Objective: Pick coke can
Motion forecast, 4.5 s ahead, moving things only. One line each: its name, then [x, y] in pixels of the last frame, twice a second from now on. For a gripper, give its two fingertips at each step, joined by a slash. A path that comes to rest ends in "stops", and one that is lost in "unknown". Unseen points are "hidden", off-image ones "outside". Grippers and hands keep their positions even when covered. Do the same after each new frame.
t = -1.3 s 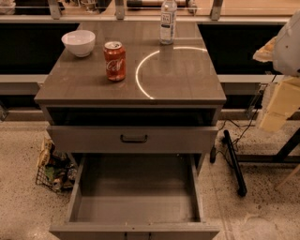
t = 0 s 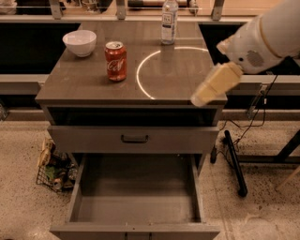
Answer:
red coke can: [115, 61] [115, 61] [115, 61] [115, 61] [115, 61] [115, 61] [115, 61] [117, 57] [118, 52] [120, 45]
robot gripper: [196, 102]/[219, 46] [163, 95]/[189, 48] [138, 92]/[168, 48] [128, 89]/[162, 48] [119, 86]/[157, 48] [110, 78]/[146, 48] [105, 71]/[135, 48] [106, 64]/[125, 49] [107, 58]/[123, 45] [108, 51]/[125, 39]

